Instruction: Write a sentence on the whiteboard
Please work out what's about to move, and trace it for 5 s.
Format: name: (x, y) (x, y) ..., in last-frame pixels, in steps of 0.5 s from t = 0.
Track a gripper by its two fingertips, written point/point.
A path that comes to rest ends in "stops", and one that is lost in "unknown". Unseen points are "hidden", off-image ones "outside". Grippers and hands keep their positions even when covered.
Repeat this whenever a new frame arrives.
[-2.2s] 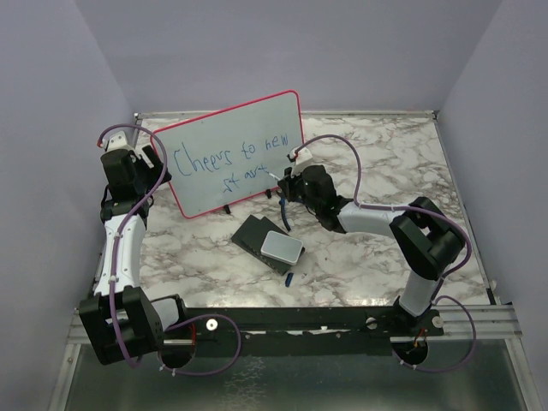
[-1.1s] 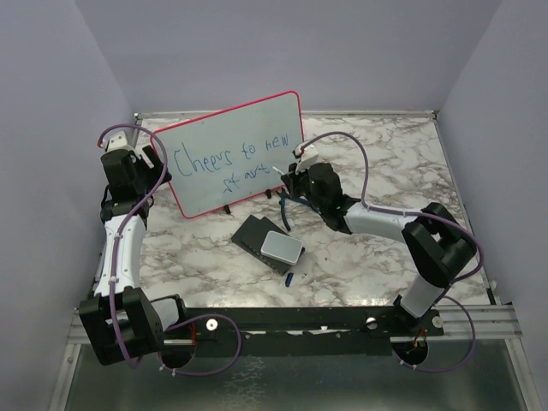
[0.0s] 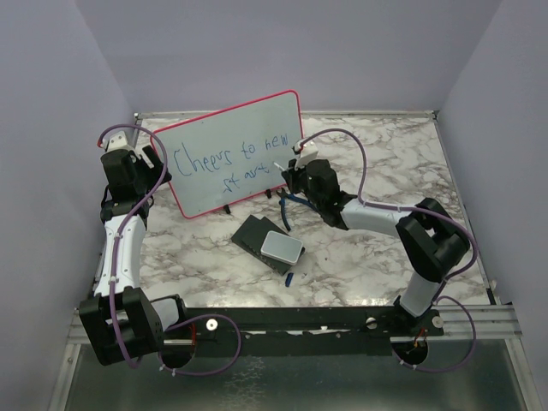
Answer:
white marker pen: (286, 172) (283, 173) (282, 174) (284, 175) (287, 177) (284, 179) (286, 181) (292, 185) (290, 180) stops
robot's right gripper: (284, 172)/(286, 171) (282, 172)/(283, 172) (281, 173)/(283, 172) (284, 174)/(286, 174) (286, 176)/(287, 176) (283, 179)/(285, 178) (286, 185)/(287, 184) (290, 184)/(292, 183) (289, 179)/(291, 178) stops

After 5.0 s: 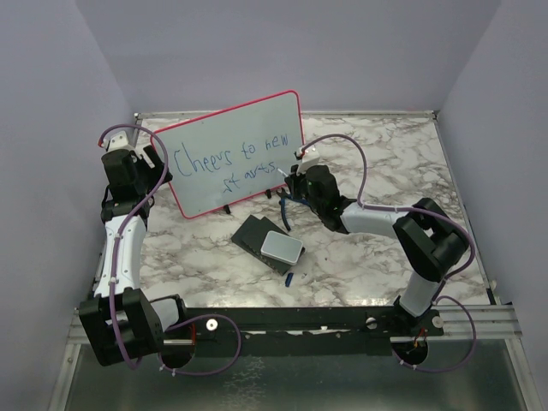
white marker pen: (289, 177) (296, 178) (315, 185) (333, 202) (340, 210) (342, 210) (342, 211) (343, 211) (346, 210) (350, 210) (352, 210)
robot's left gripper: (143, 176)/(166, 166) (141, 177)/(168, 165) (128, 176)/(159, 163) (173, 169)/(205, 166) (257, 262)/(280, 271) (277, 278)/(300, 287) (281, 279)/(296, 285) (289, 283)/(302, 289) (306, 281)/(318, 287) (298, 273)/(310, 287) (297, 274)/(304, 290)
robot's right gripper: (288, 177)/(290, 177) (295, 178)/(297, 178) (315, 184)/(317, 183) (335, 201)/(337, 201) (339, 208)/(341, 208) (341, 207)/(343, 207) (342, 209)/(343, 209) (342, 210)/(343, 210) (346, 209)/(348, 209) (350, 209)/(352, 209) (353, 209)/(355, 209)

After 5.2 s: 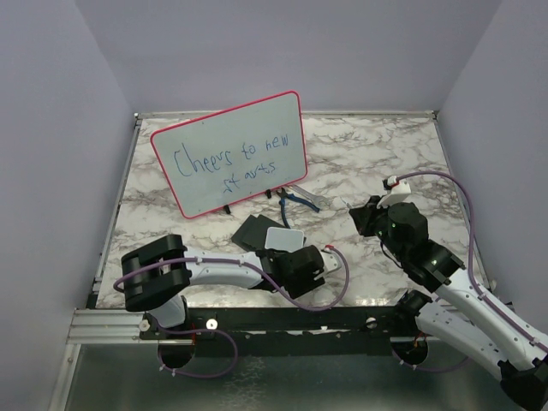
white marker pen: (352, 210) (352, 210) (351, 213) (337, 215) (323, 222) (318, 243) (317, 248) (317, 248) stops
robot's left gripper: (296, 273)/(303, 288) (299, 281)/(302, 287) (299, 285)/(299, 286) (301, 252)/(301, 253) (283, 231)/(284, 232) (284, 249)/(284, 251) (285, 256)/(285, 257) (285, 257)/(285, 258) stops
robot's right gripper: (353, 209)/(355, 209) (353, 209)/(355, 209) (352, 212)/(354, 212) (342, 210)/(344, 210) (321, 222)/(322, 221) (315, 244)/(315, 243) (315, 248)/(316, 247) stops

